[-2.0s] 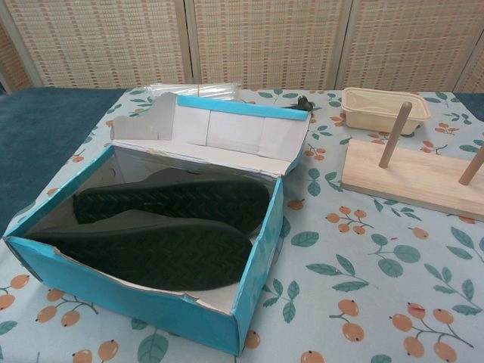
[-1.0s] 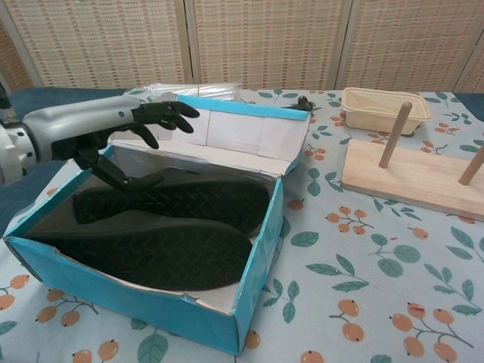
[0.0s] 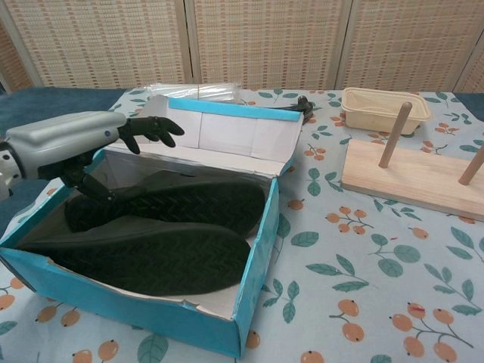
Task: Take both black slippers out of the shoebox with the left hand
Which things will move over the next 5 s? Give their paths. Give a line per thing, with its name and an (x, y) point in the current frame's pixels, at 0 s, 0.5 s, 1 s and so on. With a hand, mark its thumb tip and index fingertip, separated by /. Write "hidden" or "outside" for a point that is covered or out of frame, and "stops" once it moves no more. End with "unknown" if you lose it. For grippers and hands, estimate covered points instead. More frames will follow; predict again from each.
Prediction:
black slipper: (166, 206) (166, 206) (166, 204) (165, 195) (172, 160) (76, 78) (0, 88) (0, 140) (3, 161) (11, 178) (11, 178)
black slipper: (142, 256) (142, 256) (142, 256) (142, 256) (159, 238) (151, 236) stops
turquoise shoebox: (155, 223) (155, 223) (155, 223) (155, 223) (166, 206) (160, 206) stops
five-fingered robot hand: (144, 191)/(184, 133) (119, 201)/(154, 160) (119, 216)/(149, 174) (123, 216)/(136, 180) (123, 178)/(134, 141) (17, 98)/(32, 62) outside outside outside outside (55, 190)/(107, 121)

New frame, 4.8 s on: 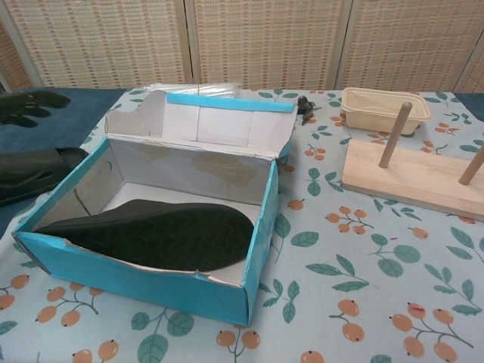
black slipper: (151, 236) (151, 236) (151, 237) (151, 237) (150, 239) (151, 211) (175, 147) (15, 82) hidden hidden (0, 238)
five-fingered robot hand: (8, 174)/(70, 101) (127, 213)/(163, 150) (137, 214)/(172, 151) (134, 222)/(175, 153) (130, 245)/(168, 196) (133, 216)/(162, 178) (138, 159)/(163, 110) outside outside outside outside

